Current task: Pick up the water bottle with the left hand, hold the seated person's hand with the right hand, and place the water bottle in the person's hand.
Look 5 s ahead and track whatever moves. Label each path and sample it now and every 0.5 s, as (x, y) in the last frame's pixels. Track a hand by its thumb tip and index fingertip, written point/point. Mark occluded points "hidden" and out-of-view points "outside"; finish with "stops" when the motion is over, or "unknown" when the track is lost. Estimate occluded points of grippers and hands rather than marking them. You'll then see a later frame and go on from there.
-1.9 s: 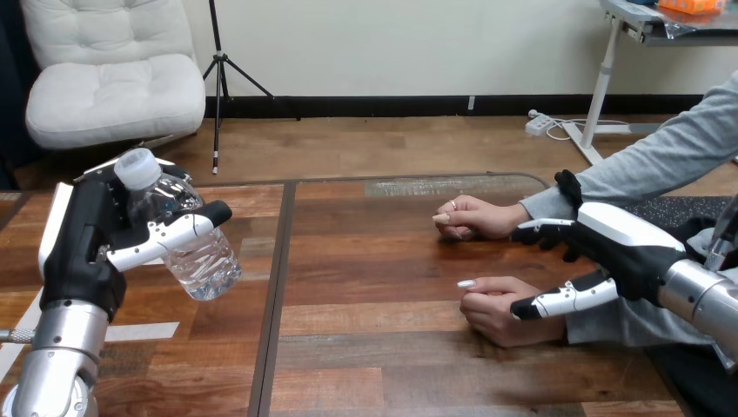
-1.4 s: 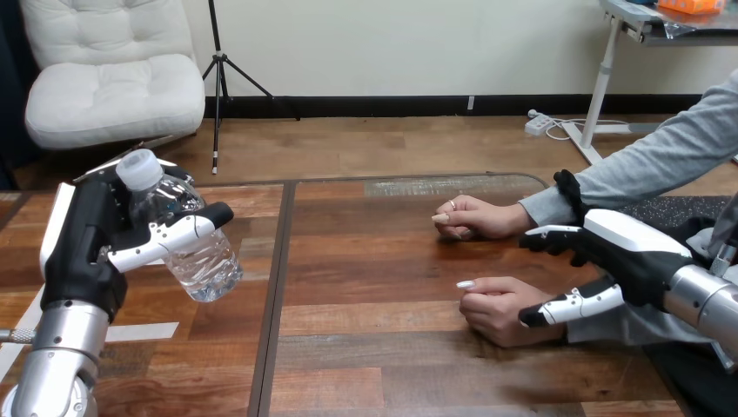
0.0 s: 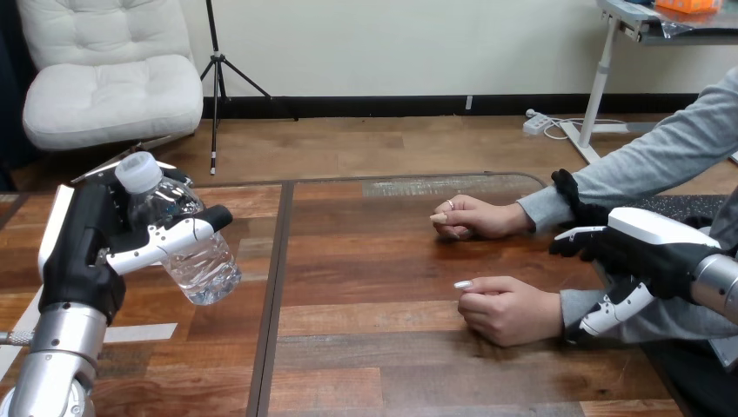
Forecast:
right robot hand: (567, 338)/(550, 249) (574, 348)/(551, 260) (577, 355)/(552, 267) (577, 359)/(553, 275) (577, 363)/(553, 282) (577, 366)/(554, 284) (577, 368)/(556, 285) (578, 370)/(557, 286) (578, 370)/(555, 284) (579, 368)/(552, 281) (578, 364)/(550, 278)
person's left hand: (455, 285)/(465, 305) (455, 285)/(465, 305) (457, 287)/(466, 306) (458, 287)/(466, 307) (459, 288)/(467, 307) (456, 289)/(465, 308) (453, 289)/(463, 309) (449, 290)/(461, 310) (446, 293)/(458, 311) (443, 295)/(456, 312) (438, 299)/(452, 315)

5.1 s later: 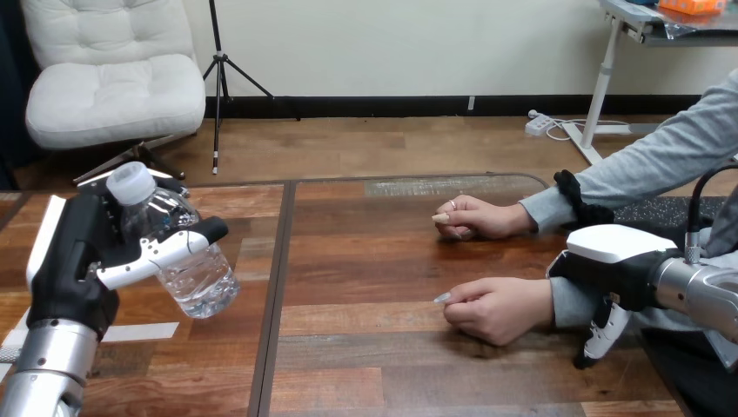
right robot hand: (577, 363)/(550, 278) (569, 348)/(547, 274) (560, 335)/(544, 272) (556, 329)/(543, 269) (555, 324)/(543, 265) (553, 323)/(543, 263) (553, 321)/(544, 263) (553, 319)/(545, 261) stops
person's left hand: (437, 299)/(451, 316) (433, 302)/(448, 318) (431, 303)/(446, 318) (427, 297)/(442, 314) (427, 291)/(439, 310) (427, 288)/(436, 309) (427, 287)/(430, 305) (428, 281)/(422, 305) (429, 274)/(414, 304) stops

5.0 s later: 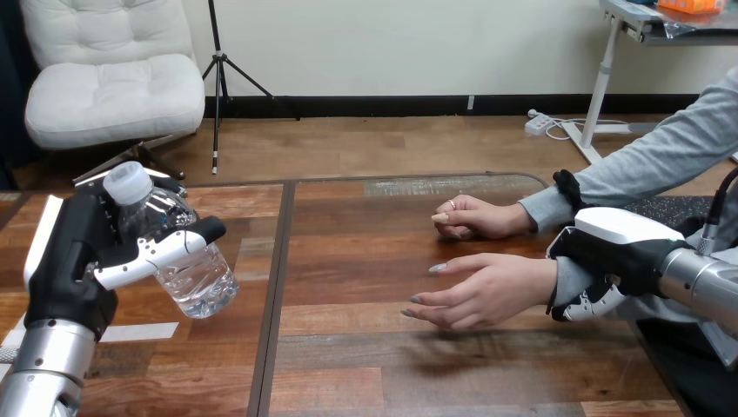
clear plastic water bottle: (172, 242) (172, 242) (184, 243) (204, 244) (229, 244) (243, 242) (244, 236) (244, 237) (247, 235) (252, 231) (265, 225)
left robot hand: (223, 227)/(184, 192) (223, 227)/(184, 192) (235, 228)/(197, 192) (254, 229)/(218, 192) (280, 232)/(246, 195) (292, 230)/(259, 194) (294, 225)/(261, 188) (294, 225)/(261, 189) (297, 223)/(265, 187) (302, 220)/(269, 183) (316, 214)/(284, 176)
right robot hand: (553, 314)/(548, 257) (554, 317)/(549, 259) (554, 316)/(549, 257) (553, 313)/(550, 254) (551, 309)/(549, 251) (545, 304)/(544, 245) (540, 297)/(537, 238) (536, 293)/(533, 235) (532, 292)/(529, 234) (528, 294)/(526, 235) (524, 295)/(521, 235)
person's left hand: (430, 270)/(411, 299) (430, 272)/(410, 302) (430, 270)/(409, 301) (430, 266)/(409, 297) (429, 262)/(408, 294) (424, 252)/(407, 290) (420, 240)/(406, 287) (416, 235)/(401, 284) (411, 235)/(396, 285) (406, 239)/(392, 288) (401, 242)/(387, 291)

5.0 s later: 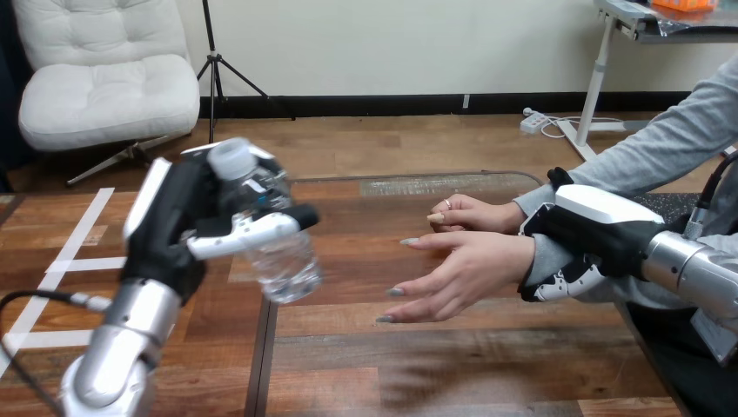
clear plastic water bottle: (265, 225) (306, 216) (332, 217) (345, 222) (358, 226) (366, 227) (377, 232) (392, 240) (401, 249) (409, 255) (411, 252)
left robot hand: (316, 214)/(284, 176) (357, 211)/(327, 169) (384, 214)/(355, 171) (397, 219)/(368, 175) (409, 224)/(381, 179) (418, 226)/(390, 181) (428, 231)/(402, 186) (443, 241)/(416, 194) (452, 250)/(428, 203) (459, 256)/(436, 211) (463, 257)/(439, 211)
right robot hand: (524, 295)/(521, 235) (518, 295)/(515, 235) (513, 294)/(511, 234) (509, 293)/(507, 234) (506, 293)/(504, 234) stops
person's left hand: (401, 242)/(387, 291) (397, 241)/(386, 291) (394, 240)/(389, 292) (397, 243)/(396, 298) (400, 246)/(403, 303) (403, 247)/(408, 307) (404, 247)/(412, 308) (408, 248)/(428, 310) (411, 249)/(431, 304) (413, 250)/(436, 305) (411, 250)/(427, 307)

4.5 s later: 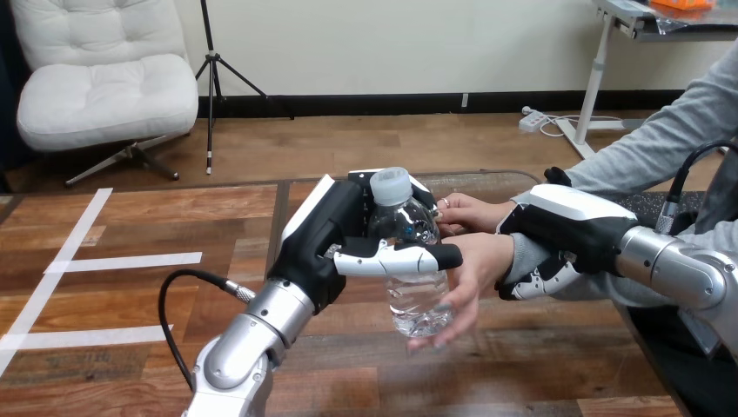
clear plastic water bottle: (409, 255) (411, 252) (413, 250) (410, 243) (407, 237) (404, 230) (401, 222) stops
left robot hand: (459, 256)/(436, 211) (463, 257)/(439, 211) (467, 258)/(442, 211) (463, 251)/(438, 204) (460, 244)/(435, 198) (457, 237)/(431, 191) (454, 229)/(429, 185) stops
person's left hand: (413, 250)/(436, 305) (411, 250)/(427, 307) (409, 250)/(419, 309) (407, 247)/(407, 301) (405, 245)/(396, 293) (403, 242)/(387, 285) (401, 240)/(382, 276) stops

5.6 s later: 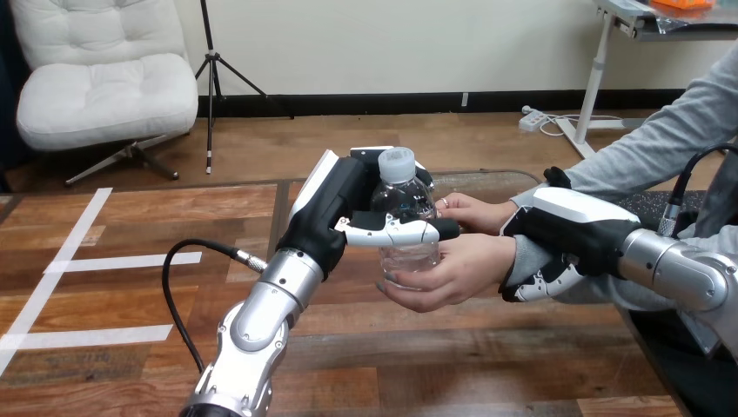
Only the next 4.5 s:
left robot hand: (458, 229)/(432, 185) (454, 230)/(433, 185) (454, 237)/(442, 180) (448, 229)/(434, 170) (424, 197)/(412, 155) (393, 167)/(400, 137) (382, 152)/(398, 126) (373, 140)/(391, 113) (366, 139)/(385, 112) (359, 140)/(378, 114)
right robot hand: (504, 295)/(503, 236) (505, 294)/(504, 235) (505, 293)/(504, 234) (505, 291)/(504, 234) (505, 291)/(504, 234) (505, 291)/(504, 234) (504, 291)/(502, 233) (494, 293)/(491, 229) (482, 287)/(481, 229) (470, 279)/(470, 231)

